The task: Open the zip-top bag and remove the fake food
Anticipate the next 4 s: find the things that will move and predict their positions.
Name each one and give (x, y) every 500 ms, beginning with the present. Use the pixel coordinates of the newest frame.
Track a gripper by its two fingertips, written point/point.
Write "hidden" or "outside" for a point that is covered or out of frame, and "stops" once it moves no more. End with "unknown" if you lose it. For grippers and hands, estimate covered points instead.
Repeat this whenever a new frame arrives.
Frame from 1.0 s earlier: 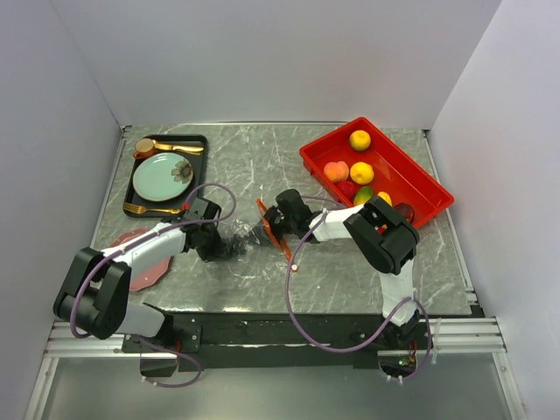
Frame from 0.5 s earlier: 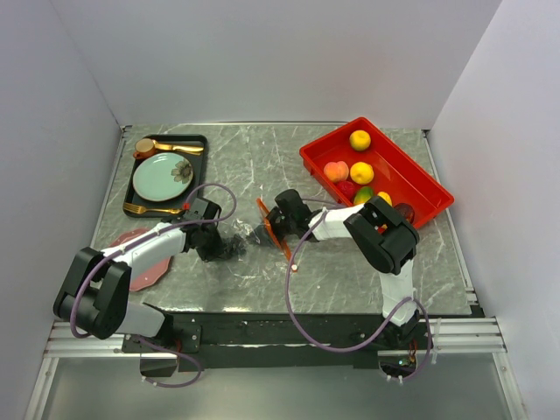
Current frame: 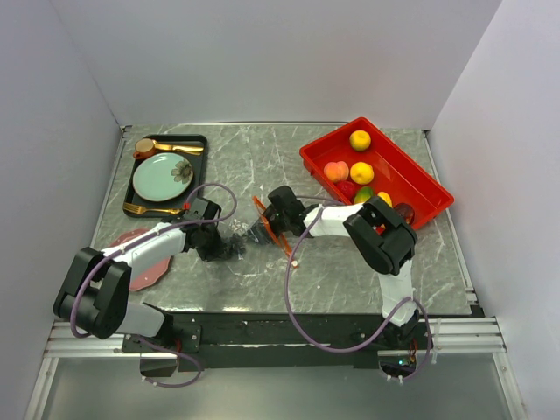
bunch of dark fake grapes: (242, 241) (241, 241) (240, 241) (243, 240) (264, 229) (302, 206) (355, 165) (387, 181) hidden
robot's left gripper: (225, 256)/(225, 256) (223, 257)/(226, 255) (220, 263)/(220, 263) (215, 272)/(215, 272) (216, 270)/(216, 270) (216, 270)/(216, 270) (218, 256)/(218, 256) (216, 239)/(236, 225) (212, 217)/(238, 204)
robot's right gripper: (244, 236)/(246, 240) (246, 239)/(246, 239) (251, 235)/(251, 235) (257, 233)/(257, 233) (283, 217)/(283, 217) (306, 192)/(306, 192) (375, 140)/(375, 140) (387, 152)/(405, 170) (326, 168)/(352, 182)

